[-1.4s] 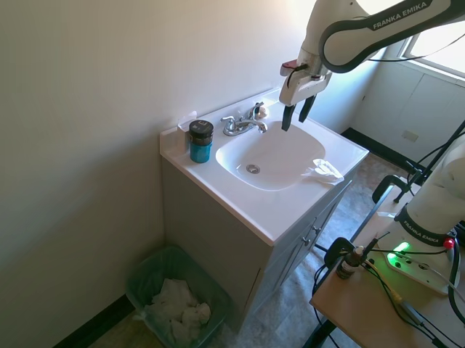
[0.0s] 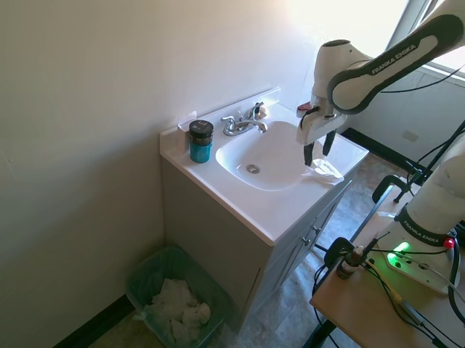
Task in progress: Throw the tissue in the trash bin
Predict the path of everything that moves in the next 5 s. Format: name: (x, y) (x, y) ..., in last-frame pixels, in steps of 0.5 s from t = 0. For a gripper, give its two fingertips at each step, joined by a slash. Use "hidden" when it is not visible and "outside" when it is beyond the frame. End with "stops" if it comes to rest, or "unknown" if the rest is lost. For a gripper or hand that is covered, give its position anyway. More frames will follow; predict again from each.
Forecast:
crumpled white tissue: (325, 172) (326, 172) (327, 173) (328, 174) (326, 175) (315, 172) (294, 172) (261, 186) (211, 221) (196, 234) (191, 260)
gripper: (326, 152)/(310, 162) (326, 163)/(310, 173) (328, 163)/(312, 173) (323, 166)/(311, 173) (318, 168)/(312, 171) (305, 163)/(305, 163) (290, 157)/(290, 157) (246, 174)/(246, 174) (196, 213)/(196, 213) (181, 228)/(181, 228) (183, 223)/(179, 227)

